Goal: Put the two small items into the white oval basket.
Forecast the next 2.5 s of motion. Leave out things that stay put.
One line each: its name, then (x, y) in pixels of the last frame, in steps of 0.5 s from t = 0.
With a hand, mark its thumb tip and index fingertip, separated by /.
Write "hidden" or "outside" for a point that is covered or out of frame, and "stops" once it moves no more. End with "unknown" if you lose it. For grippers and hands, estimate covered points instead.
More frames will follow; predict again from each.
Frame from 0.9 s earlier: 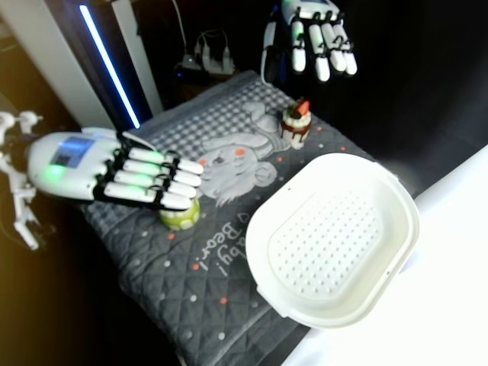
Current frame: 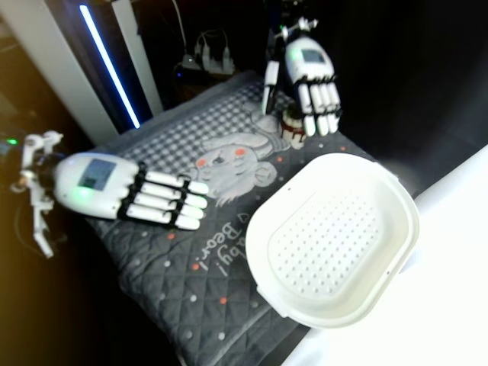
strawberry chocolate toy cake: (296, 123) (296, 123) (294, 114) (314, 143) (333, 172) (352, 201)
left robot hand: (174, 182)/(207, 188) (180, 194)/(207, 203) (175, 191)/(183, 205) (209, 186)/(235, 202) (242, 180)/(288, 200) (276, 175)/(340, 197)
right robot hand: (265, 113)/(310, 134) (277, 128)/(296, 148) (276, 122)/(295, 129) (283, 135)/(325, 148) (291, 148)/(354, 168) (298, 162)/(384, 188)

